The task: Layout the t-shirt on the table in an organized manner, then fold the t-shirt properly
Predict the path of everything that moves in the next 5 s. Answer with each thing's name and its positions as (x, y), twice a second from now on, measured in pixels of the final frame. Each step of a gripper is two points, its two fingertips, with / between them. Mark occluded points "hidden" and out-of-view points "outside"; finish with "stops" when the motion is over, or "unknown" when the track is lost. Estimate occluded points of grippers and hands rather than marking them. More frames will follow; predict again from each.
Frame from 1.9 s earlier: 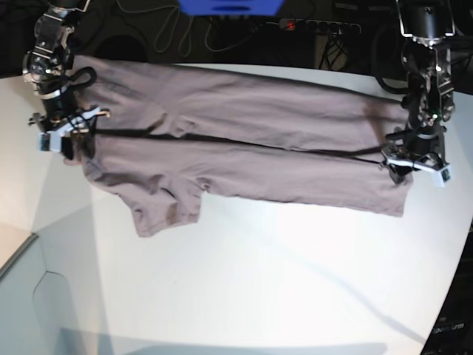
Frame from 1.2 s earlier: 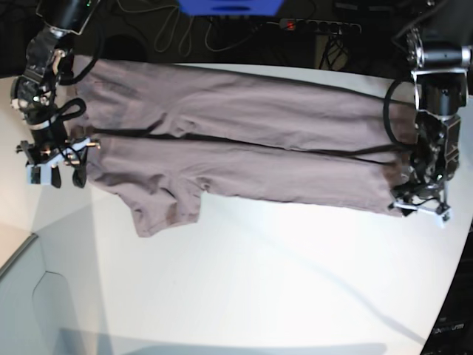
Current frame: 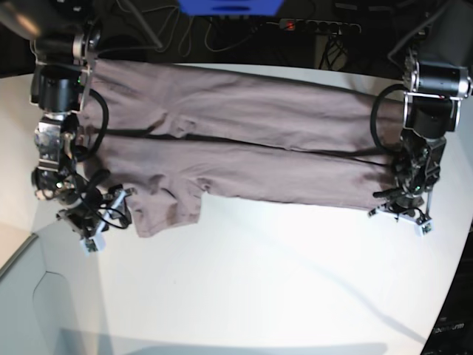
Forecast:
mauve t-shirt: (229, 139) (229, 139) (229, 140) (231, 155) (231, 166) (231, 159) (232, 142) (231, 132) (228, 130) stops
robot's left gripper: (398, 211)/(397, 212) (398, 211)/(397, 211) (399, 208)/(398, 208) (400, 222)/(399, 223) (399, 263)/(398, 264) (394, 258)/(393, 259) (413, 220)/(412, 221) (409, 210)/(408, 211) (402, 200)/(401, 200) (401, 192)/(400, 193) (424, 194)/(423, 195)
robot's right gripper: (129, 222)/(109, 228) (147, 209)/(127, 217) (140, 207)/(137, 208) (130, 266)/(130, 266) (120, 261)/(119, 261) (104, 229)/(103, 229) (106, 166)/(105, 166) (117, 125)/(116, 126) (128, 98)/(127, 98) (136, 92)/(135, 92) (123, 98)/(122, 98)

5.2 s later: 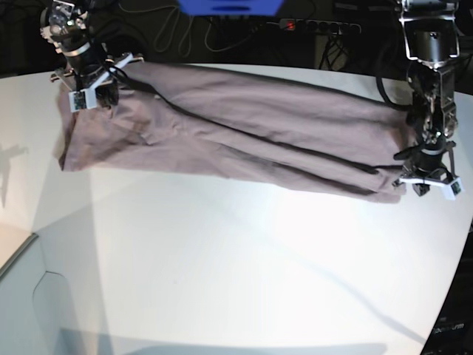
mauve t-shirt: (226, 128) (226, 128) (225, 128) (225, 128) (224, 129) (211, 135) (189, 146) (180, 146) (175, 147) stops
robot's left gripper: (420, 192)/(420, 192) (416, 161)/(398, 174) (412, 164)/(394, 176) (410, 164)/(392, 178) (382, 172)/(380, 174) (382, 206)/(379, 207) (280, 193)/(277, 192) (214, 175)/(210, 174) (197, 181)/(192, 179) (197, 176)/(172, 166) (275, 179)/(250, 174)
robot's right gripper: (114, 102)/(114, 102) (127, 100)/(120, 101) (128, 101)/(119, 102) (132, 102)/(123, 103) (132, 107)/(123, 109) (131, 128)/(123, 129) (132, 139)/(124, 140) stops

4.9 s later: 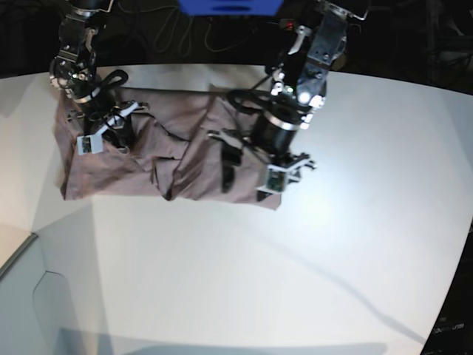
mauve t-shirt: (173, 146) (173, 146) (172, 145) (172, 145) (173, 145) (173, 145) (173, 145) (173, 145) (174, 145) (185, 144) (210, 148)
robot's left gripper: (252, 194)/(223, 186) (247, 130)/(230, 125) (174, 128)/(159, 118) (255, 147)/(239, 140) (317, 157)/(300, 154) (316, 158)/(300, 155) (316, 157)/(300, 154) (316, 158)/(300, 155) (316, 158)/(300, 155) (324, 146)/(309, 145) (330, 149)/(315, 150)
robot's right gripper: (131, 138)/(123, 138) (131, 138)/(123, 139) (131, 138)/(123, 139) (116, 137)/(93, 137) (84, 154)/(63, 151) (78, 148)/(58, 145) (71, 153)/(51, 149) (75, 149)/(56, 145) (85, 150)/(83, 150) (102, 163)/(100, 163) (160, 177)/(158, 178)

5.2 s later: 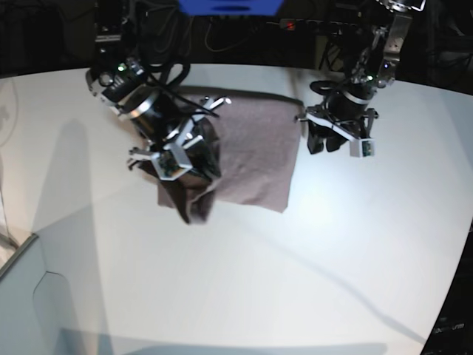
mauve t-shirt: (224, 151) (238, 150) (239, 151) (240, 150) stops
robot's left gripper: (329, 149)/(314, 151) (319, 135)/(304, 136) (318, 126)/(304, 126) (319, 121)/(304, 122) (341, 121)/(326, 122) (360, 126)/(345, 128) (377, 122)/(363, 125) (377, 121)/(363, 125) (353, 111)/(322, 118) (297, 97)/(270, 99) (283, 101)/(282, 101)
robot's right gripper: (215, 174)/(213, 176) (290, 176)/(288, 178) (265, 219)/(263, 220) (303, 159)/(291, 172) (239, 174)/(211, 192) (248, 130)/(221, 150) (266, 135)/(265, 137) (307, 100)/(291, 119) (245, 143)/(225, 160) (233, 147)/(212, 163) (227, 149)/(206, 165)

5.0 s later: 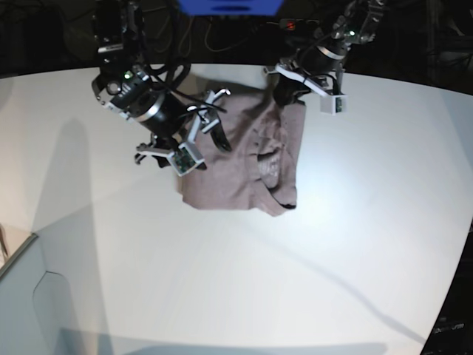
mauve t-shirt: (241, 147) (245, 152) (250, 150) (253, 148) (253, 148) (253, 148) (255, 149) (242, 149) (211, 144) (191, 141) (192, 141)
robot's left gripper: (283, 101)/(282, 101) (317, 134)/(316, 134) (330, 125)/(329, 125) (342, 117)/(315, 130) (350, 167)/(324, 179) (333, 177)/(305, 188) (311, 169)/(285, 174) (293, 184)/(290, 184) (219, 184)/(217, 181) (195, 182)/(189, 173) (199, 255)/(177, 216)
robot's right gripper: (227, 149)/(206, 165) (227, 149)/(205, 165) (227, 148)/(206, 164) (227, 146)/(206, 162) (226, 143)/(205, 159) (226, 145)/(205, 160) (227, 151)/(205, 166) (202, 164)/(180, 177) (115, 171)/(92, 176) (105, 154)/(83, 158) (110, 157)/(88, 160)

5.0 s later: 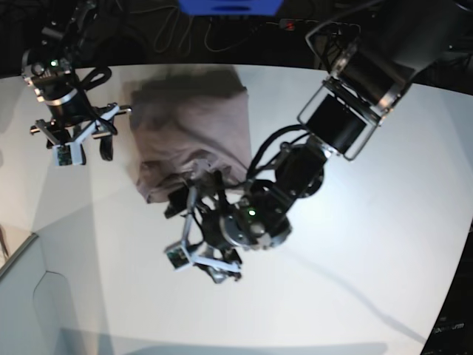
robot's left gripper: (199, 255)/(177, 216) (390, 230)/(351, 223) (439, 158)/(403, 160) (434, 139)/(399, 141) (426, 128)/(391, 130) (416, 110)/(381, 112) (407, 88)/(370, 89) (408, 78)/(372, 79) (408, 71)/(371, 71) (385, 37)/(363, 38) (333, 24)/(333, 24)
robot's right gripper: (110, 157)/(88, 160) (209, 113)/(208, 114) (213, 104)/(212, 105) (207, 102)/(206, 103) (162, 115)/(161, 116) (149, 128)/(148, 128) (226, 164)/(225, 165) (226, 190)/(225, 191) (191, 230)/(190, 231) (129, 170)/(128, 170) (111, 57)/(110, 58)

